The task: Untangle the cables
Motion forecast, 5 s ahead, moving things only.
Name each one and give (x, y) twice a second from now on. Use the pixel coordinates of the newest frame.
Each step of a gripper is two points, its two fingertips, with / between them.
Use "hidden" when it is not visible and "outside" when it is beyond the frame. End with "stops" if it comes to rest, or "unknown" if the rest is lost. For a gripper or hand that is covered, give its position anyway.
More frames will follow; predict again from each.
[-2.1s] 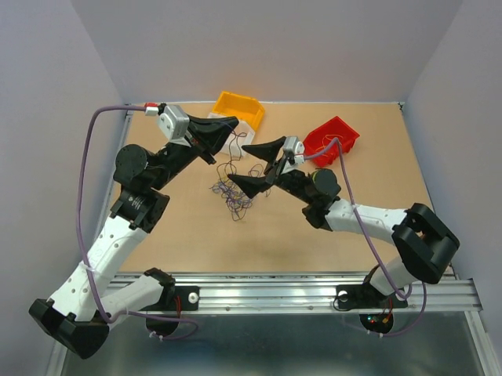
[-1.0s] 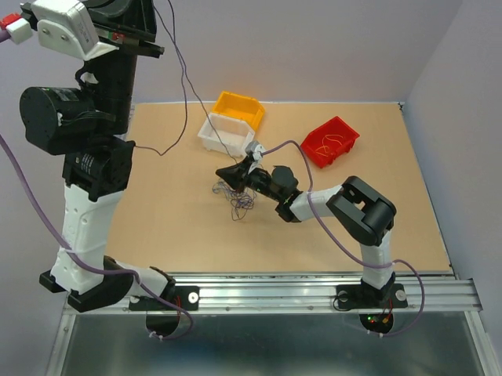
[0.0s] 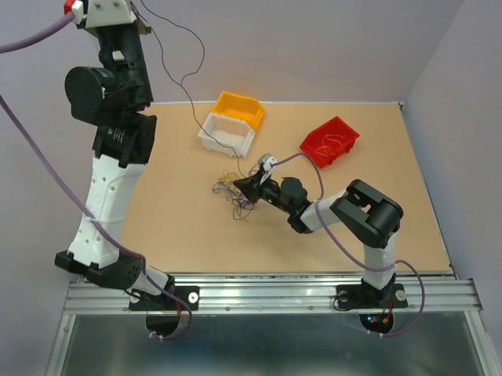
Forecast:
thin dark purple cable: (196, 94) (226, 153) (239, 176) (247, 196) (254, 204) (251, 205) (254, 208) (253, 208) (250, 207) (247, 205) (244, 204)
thin dark purple cable: (245, 197) (245, 196) (246, 193) (249, 196) (251, 196) (252, 196) (261, 204) (261, 207) (259, 204) (257, 201) (255, 197)
robot's left gripper: outside (225, 99)/(225, 99) (250, 150)/(250, 150) (259, 168)/(261, 184) (262, 179)/(262, 187) (262, 181)/(262, 191) (260, 181)/(259, 198) (259, 186)/(258, 203) (262, 191)/(261, 205) (264, 195)/(264, 195) (245, 168)/(245, 168)
robot's right gripper: (234, 181)/(234, 181) (240, 177)/(240, 177) (246, 174)/(246, 174) (246, 180)/(246, 180) (247, 181)/(247, 181) (250, 182)/(250, 182) (254, 179)/(254, 179) (256, 177)/(256, 177) (256, 176)/(256, 176) (258, 174)/(258, 174) (260, 175)/(261, 174)

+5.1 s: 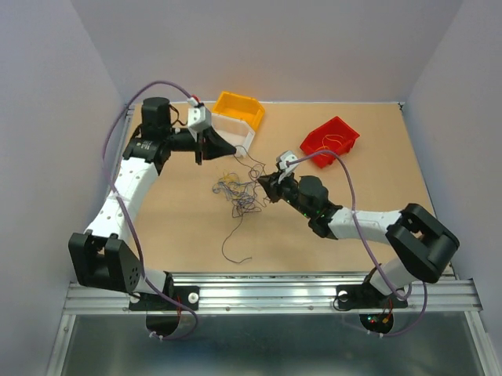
thin dark purple cable: (243, 204) (235, 103) (220, 78) (211, 74) (218, 76) (226, 71) (233, 66) (224, 75) (214, 92) (213, 98) (229, 98)
thin dark purple cable: (254, 196) (255, 194) (269, 201) (279, 207) stops
robot's left gripper: (237, 150)/(237, 150) outside outside outside outside outside (212, 15)/(212, 15) (203, 28)/(203, 28) (201, 73)/(201, 73) (203, 73)/(203, 73) (217, 68)/(217, 68)
robot's right gripper: (258, 177)/(259, 176) (252, 178)/(256, 175) (248, 181)/(263, 171) (243, 165)/(262, 151) (214, 139)/(230, 124) (216, 128)/(216, 128) (219, 103)/(219, 103) (220, 116)/(220, 116) (216, 129)/(224, 125) (225, 129)/(236, 125) (244, 127)/(255, 124)

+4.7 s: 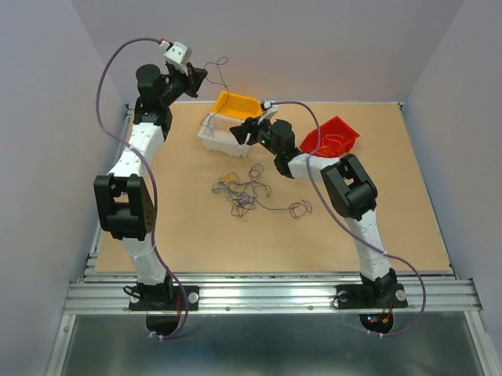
white plastic bin: (226, 135) (226, 135) (226, 136) (227, 136) (226, 138) (225, 144) (223, 147) stops
yellow plastic bin: (238, 110) (238, 110) (238, 110) (238, 110) (237, 112) (234, 118) (232, 121) stops
thin dark purple cable: (215, 96) (229, 102) (229, 113) (229, 124) (227, 133) (227, 139) (225, 143) (224, 143) (224, 146) stops
robot's left gripper: (207, 71)/(207, 71) (221, 69)/(221, 69) (223, 92)/(223, 92) (220, 113)/(220, 113) (217, 136)/(217, 136) (216, 140)/(216, 140) (217, 142)/(220, 144) (216, 126)/(217, 126) (209, 127)/(215, 132) (208, 139)/(208, 139) (217, 141)/(217, 141)
robot's right gripper: (232, 127)/(242, 124) (250, 129)/(261, 126) (263, 136)/(273, 132) (269, 136)/(280, 132) (274, 136)/(284, 132) (273, 137)/(282, 134) (267, 138)/(275, 135) stops

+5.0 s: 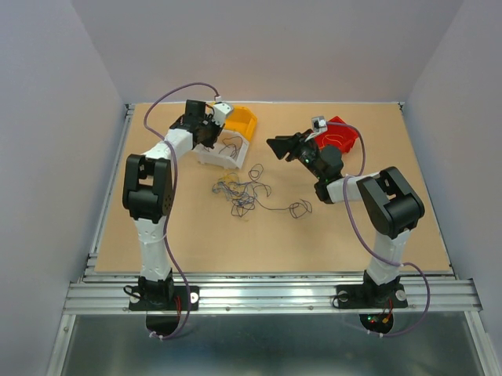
robot's left gripper: (217, 141)/(217, 141) (222, 144)/(222, 144) (213, 132)/(217, 135) (213, 137)/(217, 140) (216, 137)/(216, 137) (216, 146)/(216, 146) (219, 148)/(221, 150) (215, 142)/(223, 150) (211, 131)/(229, 150) (205, 124)/(226, 141) (208, 131)/(228, 151)
robot's right gripper: (269, 138)/(276, 136) (269, 138)/(277, 136) (272, 144)/(282, 140) (279, 157)/(289, 152) (279, 161)/(291, 155) (279, 161)/(290, 156) (279, 163)/(290, 158) (275, 167)/(288, 164) (278, 190)/(293, 184) (273, 212)/(288, 202) (273, 208)/(273, 208)

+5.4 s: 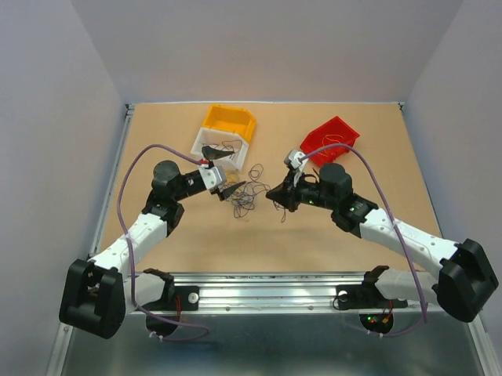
thin dark purple cable: (268, 201) (265, 201) (260, 199) (260, 197) (264, 193) (264, 192) (260, 189) (255, 188) (253, 176) (245, 163) (233, 155)
robot's left gripper: (233, 152)/(245, 180) (246, 170)/(251, 198) (253, 176)/(255, 205) (241, 154)/(253, 178) (244, 159)/(253, 187) (261, 178)/(263, 205) (268, 180)/(269, 207) (269, 189)/(269, 194) (267, 182)/(267, 182) (244, 134)/(244, 134) (231, 144)/(231, 144)
robot's right gripper: (265, 196)/(265, 196) (263, 191)/(263, 191) (260, 188)/(260, 188) (260, 186)/(260, 186) (266, 181)/(266, 181) (263, 180)/(263, 180) (256, 178)/(256, 178) (253, 180)/(253, 180) (257, 181)/(268, 168) (263, 176)/(278, 164) (268, 178)/(283, 164)

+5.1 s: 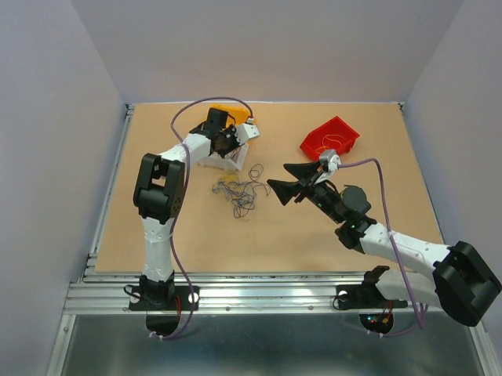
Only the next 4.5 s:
white plastic bin: (220, 150) (218, 155) (216, 159) stops
yellow plastic bin: (230, 123) (228, 127) (227, 131) stops
thin dark purple cable: (223, 149) (220, 154) (217, 158) stops
thin dark purple cable: (231, 154) (228, 159) (225, 163) stops
tangle of blue, purple and yellow cables: (240, 191) (240, 193) (239, 195) (238, 197) (238, 197) (238, 197) (238, 197) (239, 196) (247, 199) (253, 204)
robot's left gripper: (231, 149)/(231, 149) (227, 163)/(228, 166) (222, 150)/(227, 160) (215, 150)/(220, 160) (202, 140)/(212, 149) (198, 148)/(213, 158) (190, 142)/(213, 157) (190, 149)/(214, 167) (239, 145)/(254, 174) (266, 165)/(275, 191)
robot's right gripper: (268, 178)/(283, 164) (269, 178)/(284, 164) (269, 177)/(284, 163) (269, 177)/(284, 163) (269, 179)/(284, 166) (256, 188)/(274, 179) (254, 186)/(267, 181) (271, 184)/(271, 184) (282, 176)/(282, 176) (287, 177)/(287, 177)

